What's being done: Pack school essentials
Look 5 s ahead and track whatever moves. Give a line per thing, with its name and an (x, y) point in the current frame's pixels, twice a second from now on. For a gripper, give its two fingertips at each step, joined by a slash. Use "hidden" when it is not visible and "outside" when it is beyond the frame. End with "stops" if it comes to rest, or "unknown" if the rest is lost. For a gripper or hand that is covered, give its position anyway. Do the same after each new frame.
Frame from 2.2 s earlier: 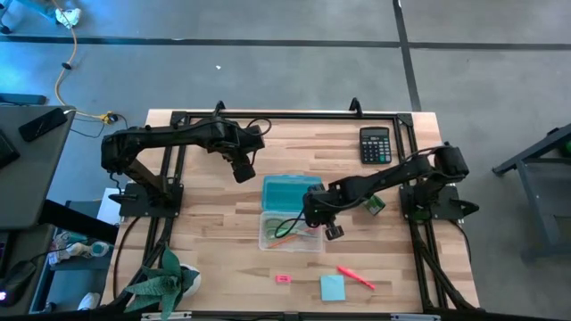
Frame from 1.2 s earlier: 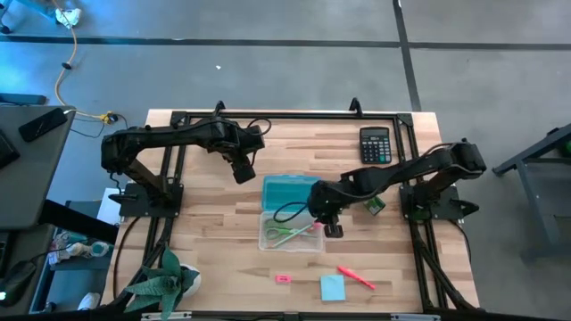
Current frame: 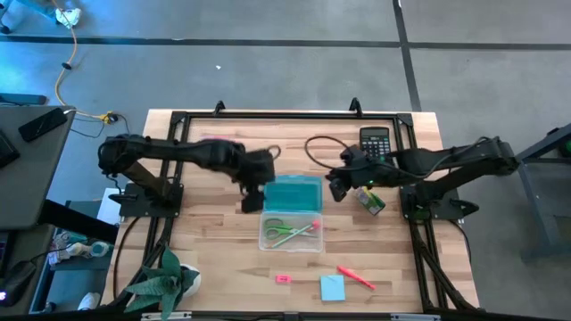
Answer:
robot's left gripper: (265, 188)/(265, 200) (274, 218)/(273, 232) (266, 236)/(267, 250) (270, 247)/(270, 262) (270, 261)/(269, 275) (278, 257)/(276, 272) (279, 265)/(278, 279) (281, 273)/(279, 287) (281, 274)/(280, 286) (281, 275)/(281, 278) (283, 276)/(283, 279)
robot's right gripper: (326, 176)/(329, 173) (343, 175)/(346, 172) (344, 176)/(347, 172) (343, 174)/(347, 172) (341, 175)/(345, 172) (341, 175)/(345, 172) stops

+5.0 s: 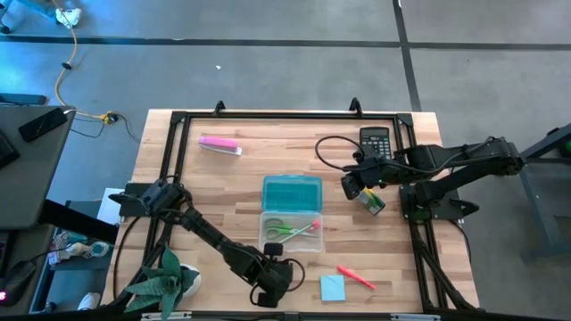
pink highlighter pen: (356, 277) (356, 277) (356, 277) (356, 277) (356, 277) (356, 277) (356, 277) (357, 276) (354, 273) (330, 256) (297, 229)
robot's left gripper: (283, 276)/(283, 279) (298, 262)/(298, 265) (301, 237)/(301, 240) (299, 238)/(299, 241) (298, 236)/(299, 243) (296, 231)/(297, 243) (287, 214)/(288, 225) (267, 195)/(269, 206) (250, 206)/(253, 216) (238, 216)/(242, 224) (238, 217)/(241, 225)
robot's right gripper: (341, 180)/(345, 177) (343, 191)/(346, 187) (347, 213)/(350, 210) (351, 248)/(354, 244) (357, 274)/(360, 270) (360, 284)/(363, 279) (359, 289)/(365, 281) (363, 284)/(366, 281) (362, 282)/(362, 281) (333, 267)/(334, 267) (299, 237)/(299, 237)

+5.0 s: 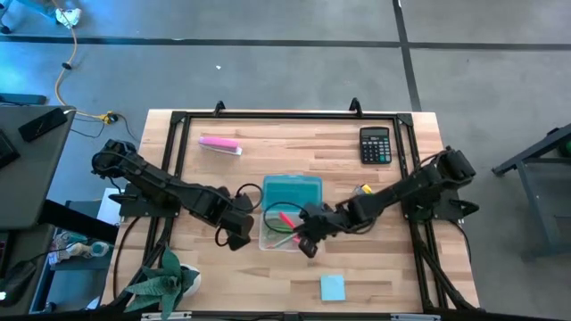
robot's left gripper: (237, 218)/(241, 226) (237, 220)/(240, 228) (237, 219)/(240, 227) (237, 219)/(240, 227) (237, 219)/(240, 228) (246, 223)/(249, 231) (272, 233)/(275, 241) (289, 237)/(290, 244) stops
robot's right gripper: (298, 236)/(299, 235) (300, 222)/(300, 222) (301, 226)/(301, 223) (303, 231)/(305, 222) (320, 250)/(321, 241) (327, 266)/(330, 258) (335, 279)/(339, 265) (335, 299)/(338, 276) (335, 299)/(332, 275) (335, 299)/(333, 276) (335, 305)/(332, 282)

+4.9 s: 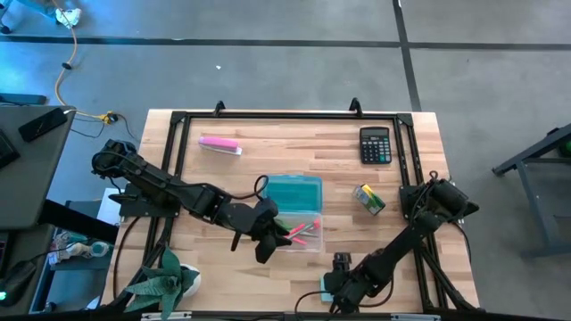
blue sticky note pad: (333, 289) (333, 294) (332, 295) (333, 291) (336, 284) (337, 284) (337, 282) (337, 281) (337, 280) (336, 280) (329, 265)
robot's right gripper: (336, 302)/(333, 278) (335, 307)/(333, 283) (335, 304)/(333, 281) (337, 289)/(340, 267) (339, 283)/(343, 261) (334, 290)/(337, 267) (339, 299)/(338, 274) (340, 298)/(337, 271) (339, 294)/(337, 268) (338, 289)/(337, 268) (328, 282)/(331, 263)

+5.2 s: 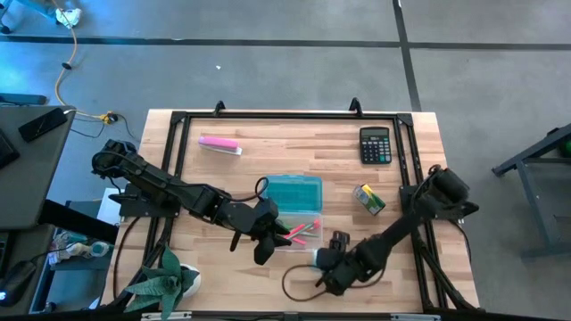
blue sticky note pad: (326, 259) (309, 236) (305, 233) stops
robot's left gripper: (290, 234)/(291, 243) (290, 234)/(291, 243) (290, 234)/(291, 243) (290, 235)/(291, 243) (290, 235)/(291, 243) (290, 235)/(291, 243) (290, 234)/(291, 243) (290, 234)/(291, 243) (293, 223)/(295, 231) (297, 203)/(300, 208) (298, 195)/(301, 199)
robot's right gripper: (323, 274)/(326, 255) (307, 248)/(309, 229) (305, 244)/(306, 220) (313, 237)/(314, 213) (335, 211)/(343, 188) (363, 193)/(378, 178) (367, 195)/(383, 181) (365, 203)/(380, 192) (367, 205)/(378, 198) stops

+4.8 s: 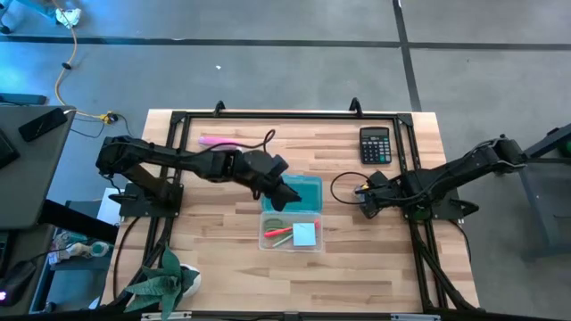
yellow and green crayon box: (368, 199) (364, 199) (359, 199) (344, 190) (327, 194) (321, 183) (322, 179) (313, 175) (306, 173) stops
robot's left gripper: (298, 195)/(301, 199) (295, 200)/(298, 204) (294, 200)/(297, 203) (293, 200)/(297, 201) (291, 196)/(294, 195) (297, 180)/(299, 178) (299, 170)/(301, 163) (300, 177)/(301, 168) stops
robot's right gripper: (369, 201)/(374, 198) (369, 201)/(372, 199) (361, 204)/(362, 202) (348, 191)/(349, 189) (333, 195)/(333, 193) (327, 187)/(327, 184) (328, 179)/(328, 177) (316, 176)/(317, 174) (313, 175)/(314, 173) (312, 178)/(313, 173) (311, 180)/(314, 171)

